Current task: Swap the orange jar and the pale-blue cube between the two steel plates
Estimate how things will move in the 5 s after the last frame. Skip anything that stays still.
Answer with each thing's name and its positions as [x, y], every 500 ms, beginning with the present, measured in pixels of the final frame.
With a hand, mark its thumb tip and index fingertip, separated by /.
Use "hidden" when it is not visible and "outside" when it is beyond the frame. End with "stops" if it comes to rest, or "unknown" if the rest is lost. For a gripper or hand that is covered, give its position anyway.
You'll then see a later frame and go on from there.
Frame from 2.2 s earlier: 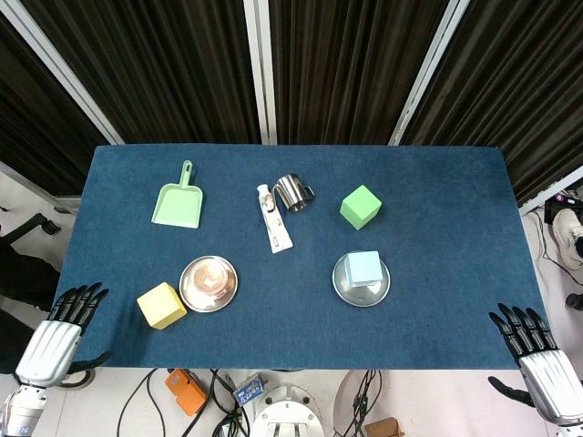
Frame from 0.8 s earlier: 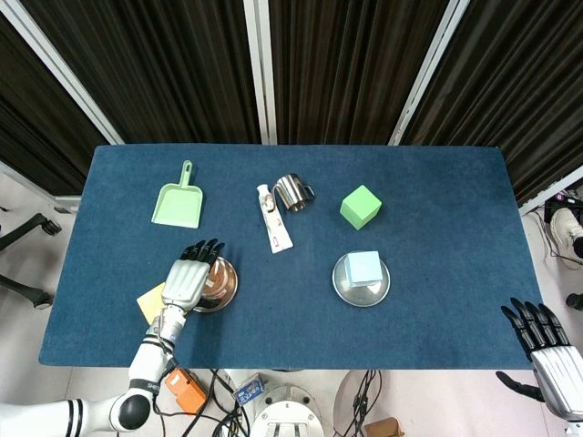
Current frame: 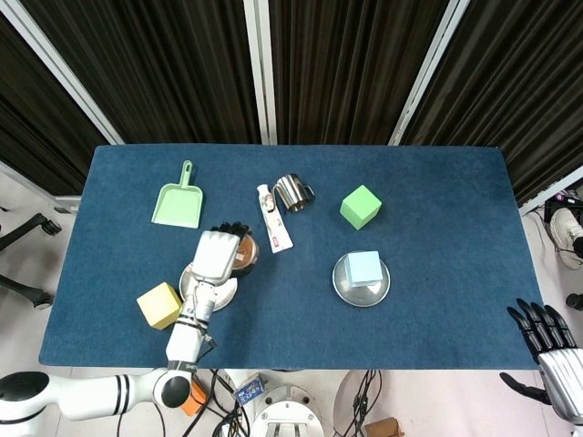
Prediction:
orange jar: [240, 250] [261, 248] [270, 252] stops
pale-blue cube: [363, 269] [363, 269] [363, 269] [363, 269] [363, 269] [358, 276] [321, 294] [296, 304] stops
left robot hand: [244, 271]/[250, 229] [268, 269]/[274, 223] [270, 281]/[280, 224] [233, 290]/[242, 227] [183, 302]/[185, 236] [171, 300]/[172, 233] [165, 297]/[162, 230] [155, 296]/[149, 228] [134, 295]/[122, 226] [134, 292]/[124, 222] [136, 293]/[126, 224]
right robot hand: [500, 373]/[507, 308] [501, 369]/[508, 302] [477, 358]/[476, 293] [422, 329]/[406, 268] [365, 293]/[343, 240] [350, 293]/[338, 257] [317, 313]/[296, 275] [294, 313]/[264, 270] [297, 286]/[268, 234] [279, 273]/[253, 227] [273, 271]/[253, 231]

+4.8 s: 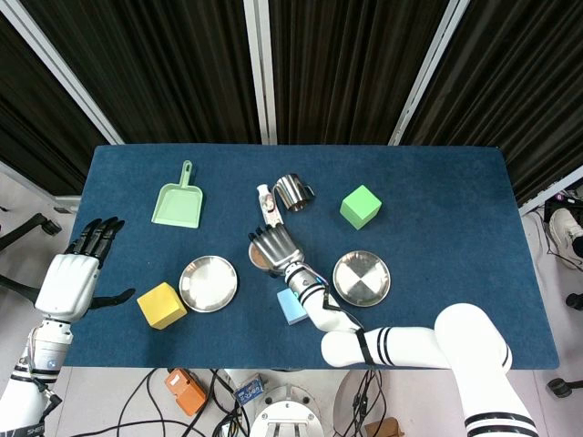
orange jar: [266, 253] [275, 244] [361, 259] [357, 275] stops
pale-blue cube: [297, 302] [297, 302] [297, 302] [297, 302] [297, 302] [297, 302] [298, 301] [299, 294] [258, 281] [206, 277] [208, 284]
left robot hand: [135, 290]/[124, 221] [138, 297]/[131, 229] [151, 304]/[150, 237] [155, 307]/[156, 240] [189, 330]/[199, 262] [268, 341]/[288, 279] [289, 325]/[306, 268] [288, 319]/[300, 272] [249, 307]/[257, 259] [203, 301]/[205, 254] [202, 308]/[208, 253]
right robot hand: [271, 274]/[250, 235] [278, 265]/[261, 223] [361, 277]/[349, 237] [360, 294]/[340, 244] [383, 304]/[374, 240] [474, 326]/[495, 261] [487, 332]/[509, 265] [488, 329]/[511, 263] [487, 333]/[508, 266] [483, 337]/[501, 270] [485, 339]/[503, 272]

